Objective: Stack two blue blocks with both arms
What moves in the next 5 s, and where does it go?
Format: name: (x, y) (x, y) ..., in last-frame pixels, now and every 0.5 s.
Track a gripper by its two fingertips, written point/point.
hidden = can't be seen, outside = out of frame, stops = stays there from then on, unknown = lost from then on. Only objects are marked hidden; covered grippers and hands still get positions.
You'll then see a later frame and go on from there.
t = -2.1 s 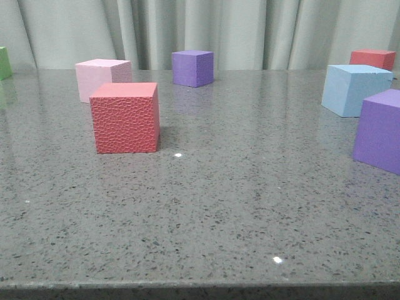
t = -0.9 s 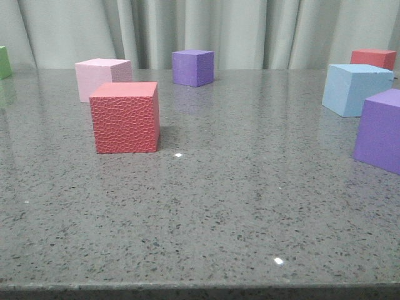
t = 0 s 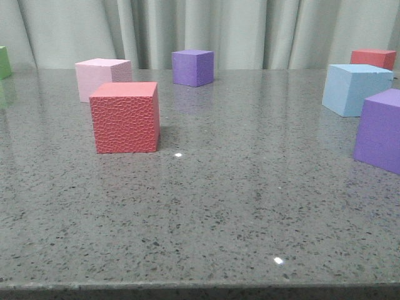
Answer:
light blue block: (357, 90) (357, 90) (357, 90) (357, 90) (357, 90) (357, 90) (357, 90) (325, 79) (273, 62) (220, 44) (202, 55)
robot's right gripper: outside outside outside outside (353, 26)/outside (332, 63)/(377, 65) (332, 82)/(367, 84) (331, 78)/(365, 79) (261, 23)/(294, 30) (198, 26)/(231, 36) (172, 55)/(203, 65)

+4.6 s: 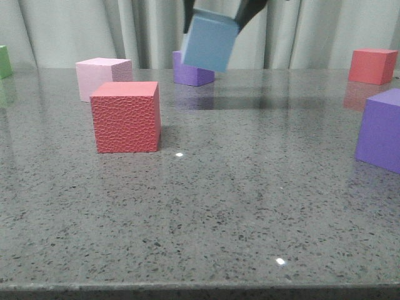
light blue block: (209, 41) (200, 59) (191, 76) (187, 82) (185, 85) stops
robot's right gripper: (185, 30)/(218, 40) (172, 54)/(203, 64) (172, 64)/(203, 73) (166, 62)/(207, 75) (158, 14)/(201, 28) outside outside outside outside stops

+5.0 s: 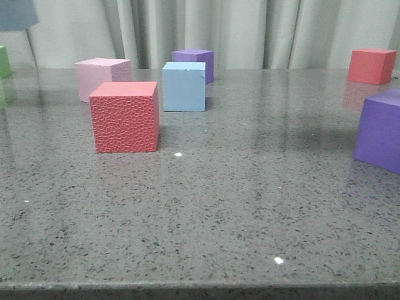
light blue block: (11, 10) (82, 9) (131, 23) (179, 36) (184, 46) stops
robot's left gripper: outside outside (148, 12)/(174, 2) (156, 8)/outside (150, 10)/outside outside outside outside outside outside outside

